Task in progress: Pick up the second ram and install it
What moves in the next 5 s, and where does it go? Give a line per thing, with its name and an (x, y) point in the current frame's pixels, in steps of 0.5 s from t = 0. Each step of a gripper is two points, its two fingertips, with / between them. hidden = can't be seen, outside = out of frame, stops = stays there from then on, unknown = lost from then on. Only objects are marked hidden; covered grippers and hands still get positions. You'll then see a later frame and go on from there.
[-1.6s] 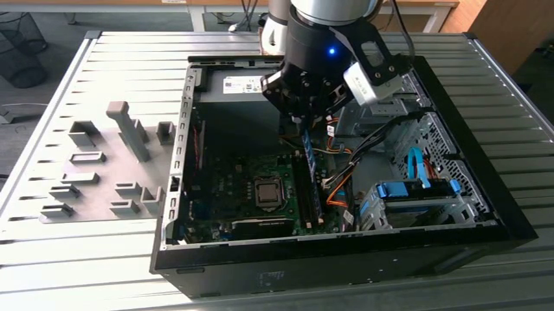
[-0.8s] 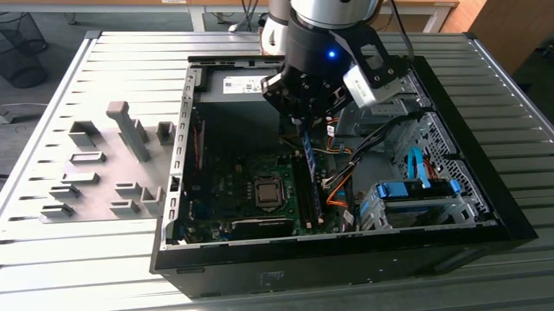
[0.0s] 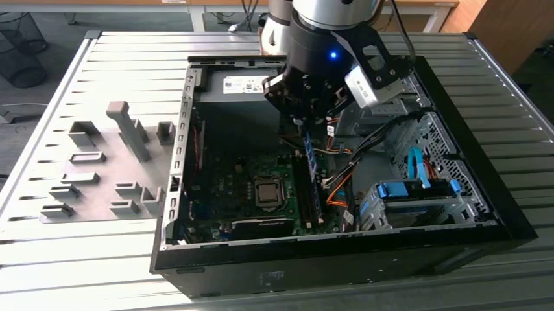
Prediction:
blue RAM stick: (309, 153) (309, 155) (309, 157) (308, 159) (308, 161) (308, 162) (308, 163) (308, 164) (308, 165) stops
gripper: (305, 135)/(302, 135) (305, 137)/(302, 137) (304, 140)/(302, 140) (304, 141)/(302, 141) (304, 142)/(302, 142) (304, 143)/(301, 143) (304, 144)/(301, 144) (303, 144)/(301, 144) (303, 145)/(301, 145) (303, 147)/(301, 147) (303, 150)/(300, 150)

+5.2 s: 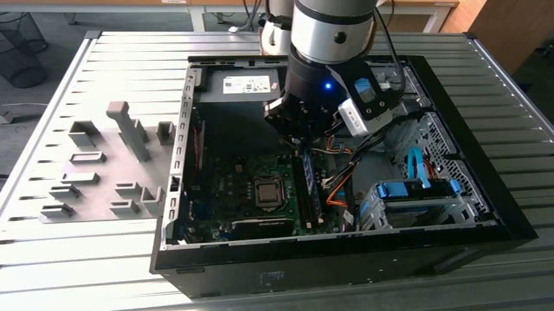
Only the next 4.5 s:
blue RAM stick: (308, 170) (308, 173) (307, 176) (306, 180) (306, 182) (306, 182) (308, 183) stops
gripper: (303, 151)/(300, 151) (302, 154)/(300, 154) (302, 157)/(299, 157) (301, 161)/(299, 161) (300, 163)/(298, 163) (300, 163)/(298, 163) (303, 163)/(300, 164) (303, 166)/(301, 166) stops

